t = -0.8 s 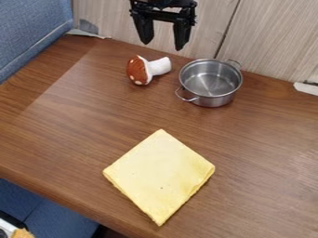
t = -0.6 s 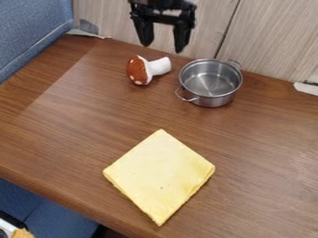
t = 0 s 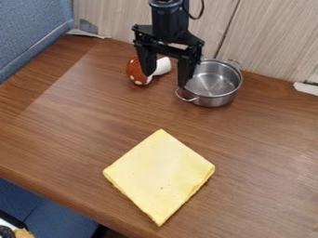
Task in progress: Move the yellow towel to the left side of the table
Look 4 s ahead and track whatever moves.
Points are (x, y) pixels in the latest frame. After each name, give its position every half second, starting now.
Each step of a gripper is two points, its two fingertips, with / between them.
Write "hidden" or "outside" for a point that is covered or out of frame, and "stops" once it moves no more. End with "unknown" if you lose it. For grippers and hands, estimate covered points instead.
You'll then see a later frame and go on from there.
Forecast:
folded yellow towel: (160, 175) (160, 175) (160, 175) (159, 170) (134, 145) (102, 116) (72, 93) (67, 93) (63, 95)
black robot gripper: (148, 76)/(182, 87) (149, 119)/(184, 137) (147, 153)/(179, 175) (146, 162)/(176, 184) (121, 138)/(151, 155) (90, 112)/(119, 121) (61, 91)/(90, 96) (56, 92)/(86, 96) (48, 79)/(82, 84)

